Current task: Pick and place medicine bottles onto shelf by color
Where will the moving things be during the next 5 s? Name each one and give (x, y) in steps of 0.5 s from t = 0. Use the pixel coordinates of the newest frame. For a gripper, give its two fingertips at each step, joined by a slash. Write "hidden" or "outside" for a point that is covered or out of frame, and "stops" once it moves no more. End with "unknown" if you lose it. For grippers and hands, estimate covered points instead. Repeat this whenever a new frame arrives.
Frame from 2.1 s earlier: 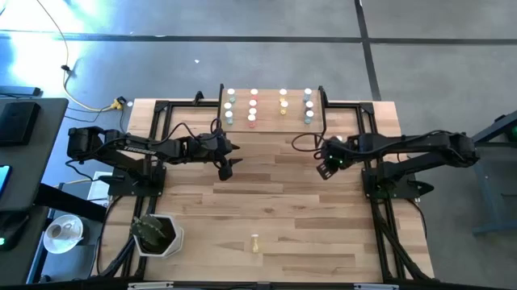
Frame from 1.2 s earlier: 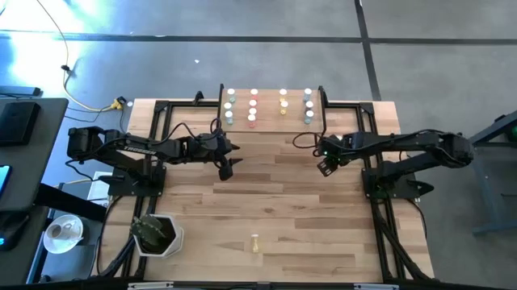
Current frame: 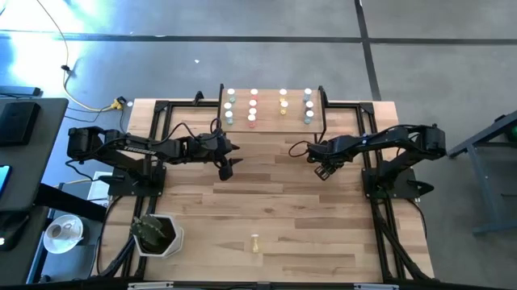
robot's left gripper: (240, 149)/(242, 159) (241, 152)/(243, 162) (241, 159)/(244, 168) (248, 165)/(249, 173) (255, 159)/(255, 167) (256, 160)/(256, 167) (257, 164)/(256, 169) (269, 165)/(268, 169) (272, 162)/(272, 165) stops
robot's right gripper: (330, 166)/(336, 162) (326, 171)/(329, 168) (300, 183)/(302, 179) (283, 171)/(283, 166) (277, 154)/(276, 150) (275, 158)/(273, 154) (272, 157)/(270, 154) stops

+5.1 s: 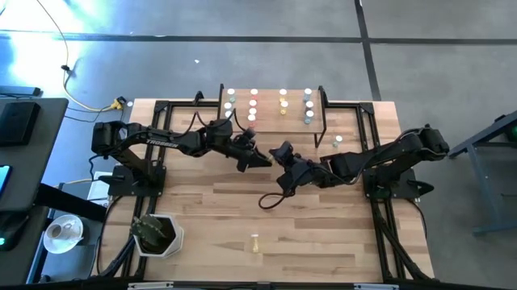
yellow bottle with white cap: (271, 158) (271, 145) (273, 142) (274, 137) (276, 140) (277, 141) (277, 140) (276, 140) (276, 140) (284, 125) (294, 91)
robot's left gripper: (272, 163)/(272, 165) (272, 153)/(271, 156) (273, 147)/(272, 151) (274, 141)/(274, 147) (276, 143)/(276, 150) (276, 141)/(276, 148) (277, 140)/(277, 147) (277, 140)/(277, 146) (276, 138)/(276, 148) (269, 129)/(271, 142) (252, 120)/(253, 134)
robot's right gripper: (273, 156)/(269, 151) (275, 152)/(273, 144) (279, 132)/(283, 119) (277, 130)/(280, 118) (276, 141)/(277, 130) (276, 145)/(277, 134) (275, 145)/(276, 135) (275, 144)/(275, 138) (275, 144)/(275, 138) (280, 129)/(282, 122) (290, 94)/(293, 88)

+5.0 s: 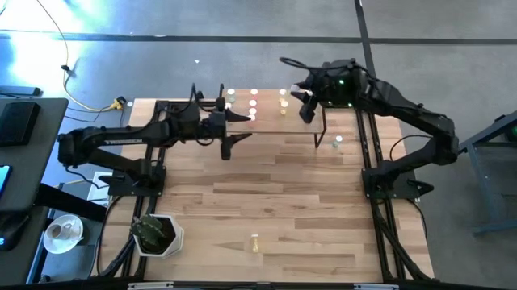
yellow bottle with white cap: (294, 91) (289, 108) (286, 115) stops
robot's left gripper: (252, 120)/(253, 134) (244, 123)/(245, 136) (243, 126)/(244, 138) (243, 126)/(244, 138) (243, 125)/(244, 138) (243, 126)/(244, 138) (243, 126)/(244, 138) (243, 126)/(244, 138) (242, 130)/(244, 141) (243, 135)/(243, 147) (240, 132)/(240, 144)
robot's right gripper: (290, 94)/(293, 88) (287, 113)/(290, 108) (282, 117)/(285, 113) (282, 117)/(285, 113) (282, 117)/(285, 113) (282, 117)/(284, 113) (281, 117)/(284, 111) (282, 114)/(286, 108) (287, 116)/(291, 110) (303, 138)/(307, 131) (321, 140)/(327, 136)

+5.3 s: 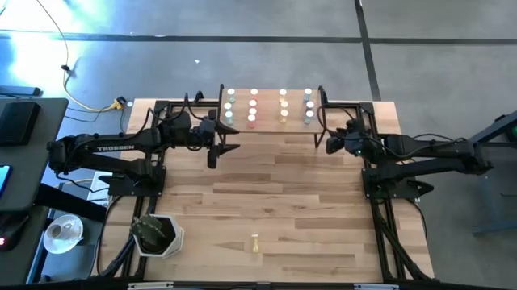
robot's right gripper: (328, 131)/(335, 129) (349, 125)/(356, 126) (350, 130)/(357, 132) (342, 128)/(349, 129) (341, 140)/(349, 142) (337, 145)/(345, 147) (334, 145)/(342, 146) (332, 143)/(341, 145) stops

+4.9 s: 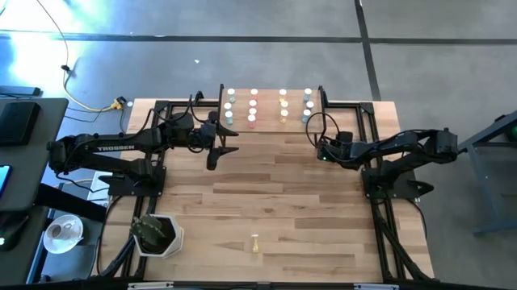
green bottle with white cap: hidden hidden hidden (312, 162) (299, 165) (277, 173) (259, 182) (251, 184) stops
robot's left gripper: (239, 135)/(239, 148) (239, 136)/(239, 148) (239, 136)/(239, 148) (239, 136)/(239, 148) (236, 138)/(236, 149) (232, 150)/(231, 161) (240, 167)/(238, 178) (249, 177)/(246, 189) stops
robot's right gripper: (335, 142)/(338, 142) (333, 143)/(337, 144) (333, 148)/(336, 148) (315, 163)/(318, 163) (294, 169)/(295, 167) (276, 177)/(278, 173) (256, 190)/(258, 186) (249, 191)/(250, 187) stops

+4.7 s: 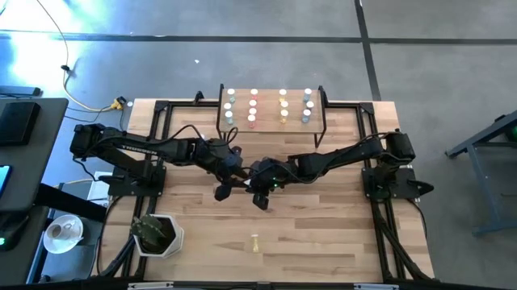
green bottle with white cap: (248, 184) (248, 182) (248, 180) (245, 165) (233, 143) (224, 129) (227, 125) stops
robot's left gripper: (250, 180)/(249, 186) (250, 180)/(249, 186) (251, 177)/(250, 183) (250, 163)/(250, 169) (232, 139)/(234, 145) (224, 123)/(228, 128) (228, 123)/(231, 127) (227, 119)/(230, 124) stops
robot's right gripper: (246, 189)/(247, 185) (246, 189)/(247, 185) (249, 186)/(251, 178) (255, 177)/(257, 168) (268, 158)/(270, 147) stops

